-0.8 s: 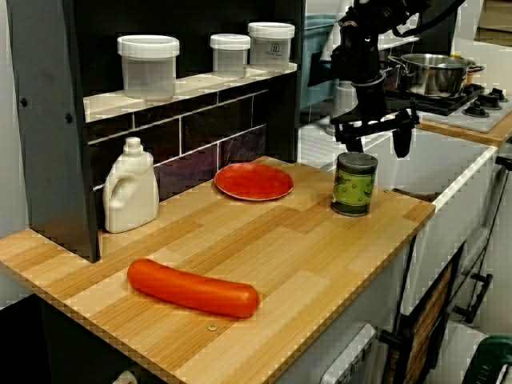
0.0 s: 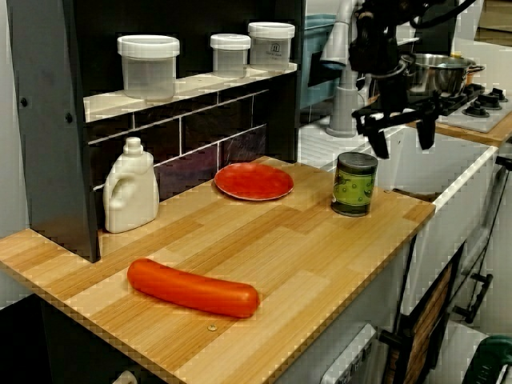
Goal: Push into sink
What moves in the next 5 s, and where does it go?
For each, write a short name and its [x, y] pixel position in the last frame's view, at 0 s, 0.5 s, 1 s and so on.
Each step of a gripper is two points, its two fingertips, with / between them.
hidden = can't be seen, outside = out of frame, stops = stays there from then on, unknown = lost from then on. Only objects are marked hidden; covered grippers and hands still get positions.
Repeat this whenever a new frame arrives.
black robot gripper: [383, 158]/[427, 148] [369, 146]/[413, 141] [355, 135]/[399, 134] [340, 123]/[385, 127] [331, 153]/[378, 158] [323, 192]/[373, 199] [316, 213]/[367, 221] [311, 207]/[361, 214] [332, 205]/[381, 209] [359, 204]/[408, 205] [348, 198]/[396, 198]

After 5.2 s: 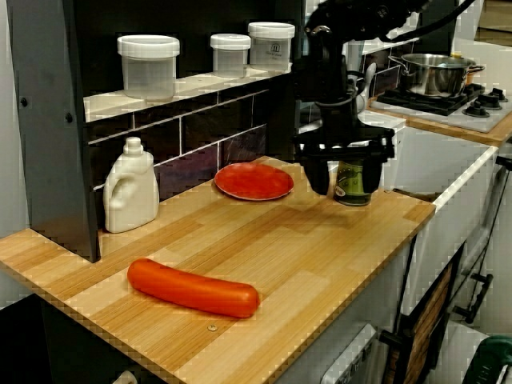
green can: [356, 175] [367, 176] [377, 176] hidden hidden hidden hidden hidden hidden hidden hidden
black robot gripper: [322, 194]/[369, 192] [347, 190]/[392, 187] [372, 186]/[415, 182] [389, 183]/[431, 179] stops

